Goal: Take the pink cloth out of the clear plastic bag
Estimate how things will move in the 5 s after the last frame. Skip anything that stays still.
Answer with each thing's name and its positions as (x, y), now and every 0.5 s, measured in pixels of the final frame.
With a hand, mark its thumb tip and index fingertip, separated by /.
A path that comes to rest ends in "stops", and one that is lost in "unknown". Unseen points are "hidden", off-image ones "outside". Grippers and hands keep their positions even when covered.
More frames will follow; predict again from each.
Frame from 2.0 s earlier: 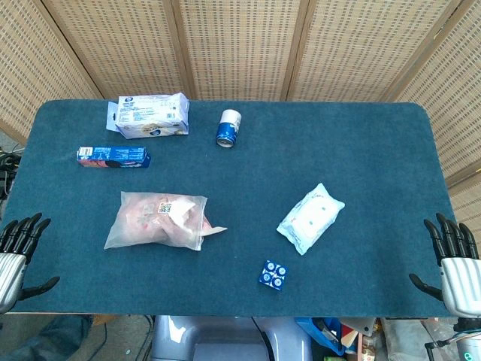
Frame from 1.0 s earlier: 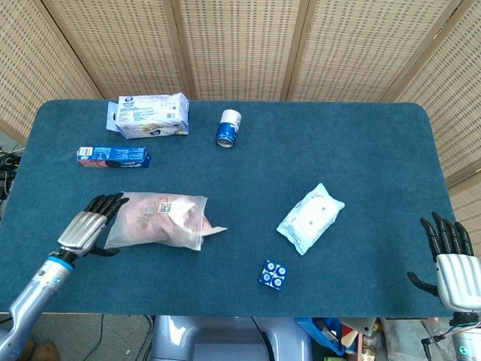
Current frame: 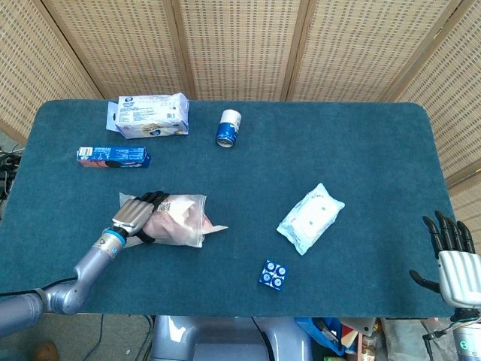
clear plastic bag: (159, 220) (163, 214) (180, 201) (214, 197) (233, 198) (244, 198) (249, 197) (253, 198) (256, 197) (257, 197) (260, 199)
pink cloth: (166, 220) (174, 211) (191, 198) (224, 195) (243, 197) (254, 198) (259, 196) (263, 196) (266, 196) stops
left robot hand: (154, 241)/(168, 195) (158, 227)/(168, 195) (172, 216)/(182, 183) (202, 213)/(216, 179) (218, 213)/(235, 180) (229, 213)/(245, 181) (233, 212)/(250, 180) (237, 213)/(255, 180) (240, 213)/(259, 179) (241, 211)/(260, 179) (245, 212)/(264, 180)
right robot hand: (410, 272)/(424, 217) (407, 272)/(419, 218) (389, 259)/(395, 204) (363, 236)/(362, 189) (344, 220)/(344, 188) (320, 209)/(322, 182) (307, 208)/(309, 181) (294, 208)/(294, 179) (289, 210)/(283, 178) (289, 215)/(282, 179) (289, 215)/(281, 181)

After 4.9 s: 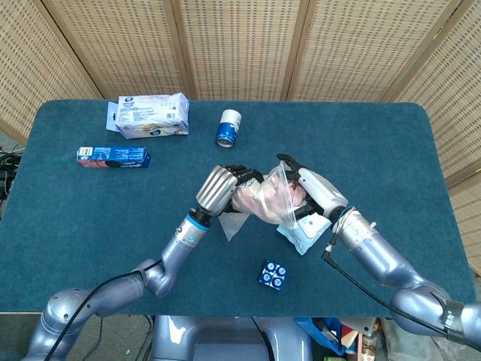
clear plastic bag: (259, 199) (262, 199) (261, 200) (259, 200) (258, 200) (254, 197) (243, 198) (241, 223) (237, 240) (229, 242) (227, 244)
pink cloth: (268, 197) (268, 198) (267, 199) (265, 199) (264, 198) (261, 196) (250, 198) (246, 220) (240, 234) (233, 235) (230, 236)
left robot hand: (244, 212)/(264, 180) (247, 212)/(266, 179) (249, 211)/(268, 179) (249, 211)/(267, 178) (247, 211)/(266, 178) (237, 212)/(259, 160) (219, 212)/(239, 156) (189, 211)/(204, 161) (169, 218)/(184, 174) (181, 233)/(199, 199) (199, 239)/(216, 210)
right robot hand: (290, 215)/(281, 180) (287, 215)/(280, 182) (283, 214)/(277, 184) (281, 214)/(274, 183) (281, 216)/(274, 183) (283, 219)/(276, 187) (279, 227)/(271, 196) (262, 239)/(256, 211) (246, 246)/(241, 218) (237, 248)/(232, 220) (234, 248)/(230, 220)

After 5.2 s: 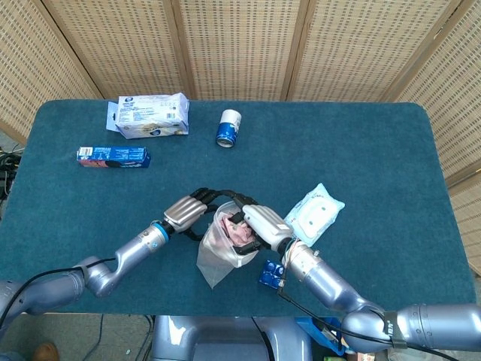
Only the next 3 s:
clear plastic bag: (226, 244) (227, 243) (226, 236) (217, 221) (175, 208) (110, 190) (104, 185)
pink cloth: (230, 236) (230, 235) (233, 229) (244, 216) (273, 210) (303, 212) (304, 216)
left robot hand: (204, 238)/(219, 210) (210, 237)/(223, 216) (204, 228)/(212, 215) (179, 210)/(184, 198) (124, 197)/(127, 187) (54, 193)/(53, 173) (44, 202)/(35, 148)
right robot hand: (233, 248)/(229, 220) (233, 248)/(228, 220) (241, 242)/(239, 214) (260, 228)/(265, 200) (286, 217)/(295, 193) (310, 210)/(319, 183) (325, 219)/(328, 159)

